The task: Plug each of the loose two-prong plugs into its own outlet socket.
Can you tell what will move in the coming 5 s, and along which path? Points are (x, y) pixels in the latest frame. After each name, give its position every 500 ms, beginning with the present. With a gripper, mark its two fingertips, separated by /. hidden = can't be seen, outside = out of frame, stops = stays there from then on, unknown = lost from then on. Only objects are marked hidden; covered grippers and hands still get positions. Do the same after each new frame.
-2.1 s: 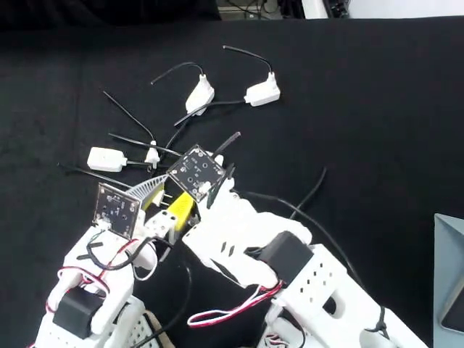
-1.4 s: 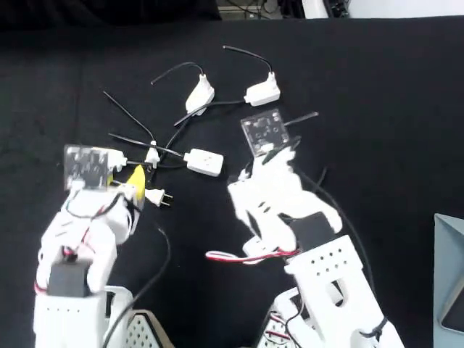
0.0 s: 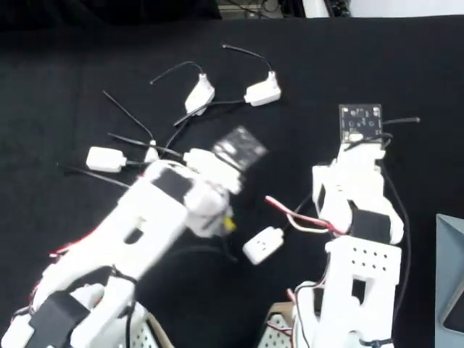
white outlet socket with black cord: (262, 245) (264, 246) (269, 247) hidden (223, 233) (205, 223) (197, 218) (204, 226) (210, 232) (210, 232) (213, 219)
white two-prong plug with black cord: (347, 149) (349, 149) (347, 149) (347, 149) (347, 149) (347, 149) (343, 148) (339, 148) (335, 147) stops
left gripper: (214, 204)/(233, 227) (256, 231)/(270, 249) (260, 240)/(272, 264) (257, 244)/(265, 256) (220, 224)/(231, 236) (197, 218)/(208, 231) (170, 201)/(187, 214) (174, 207)/(195, 221) (191, 220)/(213, 236) (198, 226)/(217, 245) (204, 216)/(219, 235)
right gripper: (338, 158)/(352, 157) (339, 158)/(353, 157) (338, 158)/(352, 157) (339, 158)/(352, 157) (339, 158)/(352, 157) (339, 158)/(352, 157) (335, 158)/(348, 156) (331, 157)/(345, 156) (326, 157)/(340, 155) stops

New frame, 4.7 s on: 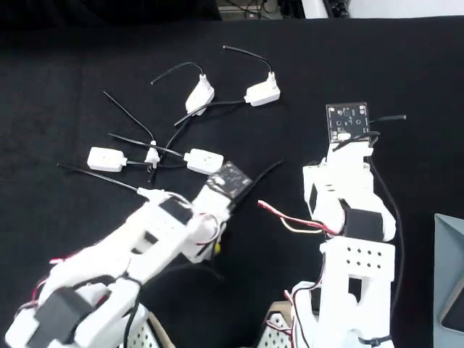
white outlet socket with black cord: (210, 232) (216, 211) (216, 211) (216, 211) (216, 211) hidden hidden hidden hidden hidden hidden
white two-prong plug with black cord: (335, 147) (335, 147) (321, 146) (248, 172) (204, 192) (202, 202) (202, 204) (202, 204) (203, 205) (203, 207) (206, 212)
left gripper: (202, 228)/(219, 249) (205, 207)/(220, 225) (188, 199)/(210, 215) (131, 202)/(159, 207) (97, 203)/(129, 202) stops
right gripper: (326, 157)/(340, 155) (326, 157)/(340, 155) (315, 157)/(328, 154) (243, 182)/(255, 175) (199, 200)/(210, 190) (196, 207)/(208, 199) (195, 209)/(208, 200) (195, 210)/(208, 201) (196, 210)/(209, 202) (196, 212)/(209, 203) (198, 217)/(211, 209)

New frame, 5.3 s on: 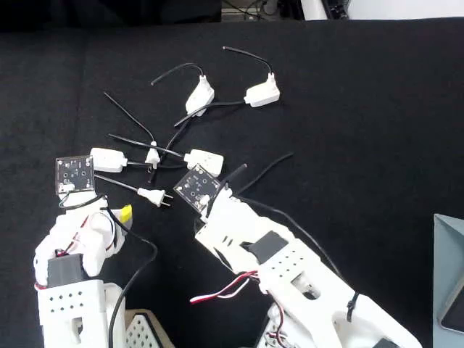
white two-prong plug with black cord: (207, 215) (216, 210) (217, 210) (218, 211) (218, 212) (216, 216) (215, 222) (220, 218) (222, 214) (227, 208) (227, 212)
right gripper: (200, 220)/(213, 211) (210, 217)/(222, 207) (211, 217)/(223, 207) (213, 217)/(224, 207) (212, 218)/(224, 208) (210, 221)/(222, 211) (209, 228)/(221, 217) (214, 224)/(225, 214) (216, 221)/(228, 210) (221, 216)/(233, 205) (220, 219)/(232, 209)

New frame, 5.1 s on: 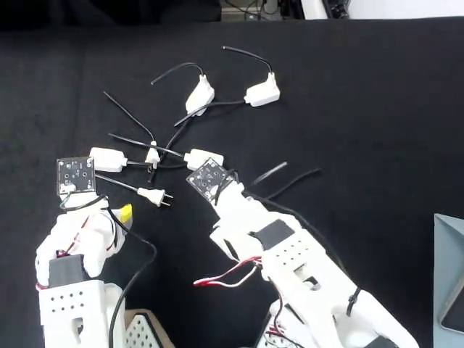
white two-prong plug with black cord: (227, 213) (253, 185) (255, 131) (253, 115) stops
white outlet socket with black cord: (204, 162) (204, 162) (204, 162) (204, 162) (204, 162) (204, 162) (205, 161) (203, 162) (202, 203) (203, 230) (205, 231)
left gripper: (99, 204)/(130, 204) (99, 205)/(131, 205) (99, 205)/(131, 205) (99, 205)/(131, 205) (98, 204)/(130, 203) (98, 203)/(130, 202) (99, 204)/(130, 203) (99, 204)/(130, 203) (68, 203)/(100, 197) (43, 205)/(73, 194) (36, 209)/(64, 195)
right gripper: (220, 220)/(232, 210) (246, 191)/(259, 182) (247, 134)/(261, 128) (246, 117)/(265, 109) (209, 155)/(228, 142) (193, 173)/(210, 153) (195, 171)/(209, 152) (195, 171)/(209, 154) (192, 211)/(204, 193) (177, 213)/(191, 198) (153, 175)/(174, 164)

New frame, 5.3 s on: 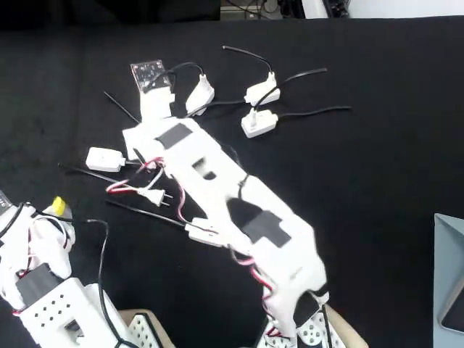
white two-prong plug with black cord: (152, 154) (152, 154) (152, 154) (153, 154) (158, 145) (167, 131) (183, 111) (203, 122) (224, 153) (238, 176) (236, 174)
right gripper: (139, 152)/(163, 144) (140, 154)/(162, 147) (143, 156)/(161, 150) (145, 156)/(159, 150) (152, 149)/(163, 141) (162, 137)/(171, 126) (178, 118)/(186, 105) (199, 128)/(207, 115) (221, 160)/(228, 147) (234, 182)/(242, 169) (232, 180)/(240, 167)

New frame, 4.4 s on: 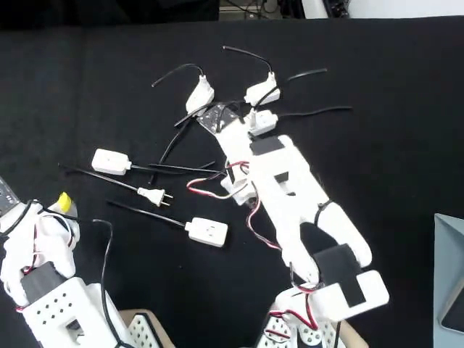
white two-prong plug with black cord: (239, 176) (236, 174) (234, 172) (224, 179) (214, 186) (204, 194) (199, 195) (237, 195) (295, 193) (329, 190) (336, 190)
left gripper: (35, 207)/(64, 192) (34, 207)/(62, 193) (33, 208)/(61, 194) (68, 192)/(101, 180) (103, 177)/(140, 166) (138, 161)/(180, 152) (153, 171)/(196, 181) (138, 173)/(181, 185) (149, 192)/(183, 206) (182, 217)/(202, 242) (199, 225)/(208, 259)
right gripper: (235, 183)/(242, 170) (233, 181)/(240, 167) (231, 178)/(238, 165) (217, 186)/(227, 173) (204, 193)/(216, 180) (191, 201)/(205, 188) (192, 201)/(206, 188) (228, 199)/(242, 189) (285, 195)/(298, 188) (321, 193)/(334, 187) (327, 193)/(341, 187)

